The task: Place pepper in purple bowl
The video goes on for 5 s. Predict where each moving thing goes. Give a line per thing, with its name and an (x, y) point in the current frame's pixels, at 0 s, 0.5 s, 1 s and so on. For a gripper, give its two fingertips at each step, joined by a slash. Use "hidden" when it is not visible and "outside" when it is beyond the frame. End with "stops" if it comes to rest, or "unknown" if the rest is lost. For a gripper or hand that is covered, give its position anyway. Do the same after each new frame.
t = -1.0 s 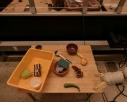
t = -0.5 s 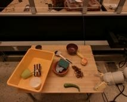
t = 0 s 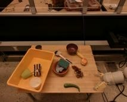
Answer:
robot's right gripper: (93, 87)/(94, 75) (93, 87)/(94, 75) (93, 87)/(94, 75) (93, 87)/(94, 75) (90, 87)/(91, 74) (83, 92)/(83, 76) (79, 90)/(80, 75) (76, 92)/(77, 77) (74, 89)/(74, 80) (74, 86)/(74, 85) (74, 86)/(74, 85)

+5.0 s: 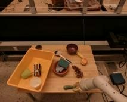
green chili pepper: (72, 88) (72, 88) (72, 87) (72, 83) (73, 75) (71, 61) (72, 50) (73, 45) (73, 43) (72, 41) (72, 42)
robot's right gripper: (74, 86)/(74, 85) (74, 86)/(74, 85) (74, 85)/(74, 85) (76, 81)/(76, 80) (75, 74)/(75, 73) (74, 62)/(74, 61) (75, 48)/(76, 48) (76, 47)/(77, 47) (76, 44)/(76, 44) (72, 43)/(75, 41) (71, 46)/(78, 40)

